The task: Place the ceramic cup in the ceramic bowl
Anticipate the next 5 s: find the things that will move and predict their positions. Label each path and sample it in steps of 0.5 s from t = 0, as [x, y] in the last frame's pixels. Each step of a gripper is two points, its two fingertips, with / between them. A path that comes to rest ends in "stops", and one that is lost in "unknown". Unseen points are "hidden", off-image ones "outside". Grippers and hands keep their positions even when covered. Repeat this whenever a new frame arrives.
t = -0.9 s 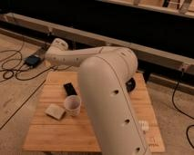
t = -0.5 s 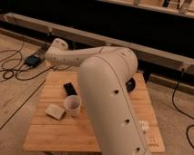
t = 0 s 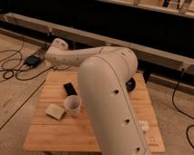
translucent white cup: [72, 105] [72, 105] [72, 105] [72, 105] [72, 105] [72, 105] [72, 105] [72, 105] [72, 105] [73, 104] [76, 99]
robot's right gripper: [50, 67]/[68, 63] [50, 67]/[68, 63] [50, 67]/[68, 63] [53, 69]/[71, 63] [54, 82]/[73, 74] [53, 92]/[73, 83] [52, 102]/[72, 93] [50, 110]/[71, 101] [50, 113]/[71, 105] [58, 111]/[72, 105] [66, 103]/[69, 102]

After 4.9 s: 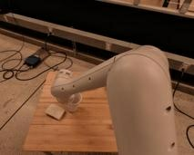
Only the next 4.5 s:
translucent white cup: [73, 101] [85, 90] [96, 79] [106, 72] [114, 72] [120, 76] [122, 79] stops
robot's right gripper: [65, 105]/[70, 103] [72, 95]/[74, 94] [87, 81]/[88, 81] [100, 73]/[101, 73] [108, 73]/[109, 73] [114, 77]/[118, 76] [110, 79]/[125, 78] [109, 81]/[126, 79] [108, 77]/[126, 75] [106, 70]/[125, 69]

